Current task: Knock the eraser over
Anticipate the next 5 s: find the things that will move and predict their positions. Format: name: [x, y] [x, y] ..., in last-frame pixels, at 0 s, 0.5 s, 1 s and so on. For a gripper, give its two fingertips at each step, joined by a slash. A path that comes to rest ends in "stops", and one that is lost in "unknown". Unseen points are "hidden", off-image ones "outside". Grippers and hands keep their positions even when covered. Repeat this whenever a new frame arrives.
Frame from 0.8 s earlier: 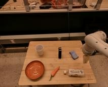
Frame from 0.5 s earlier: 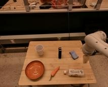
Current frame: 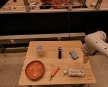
robot's right gripper: [83, 63]/[80, 51] [83, 63]/[80, 51] [82, 62]/[78, 50] [79, 61]/[76, 49] [75, 60]/[71, 48] [73, 59]/[69, 49] [71, 59]/[68, 49] [70, 59]/[67, 49] [70, 59]/[66, 49] [69, 59]/[65, 49] [67, 59]/[63, 49]

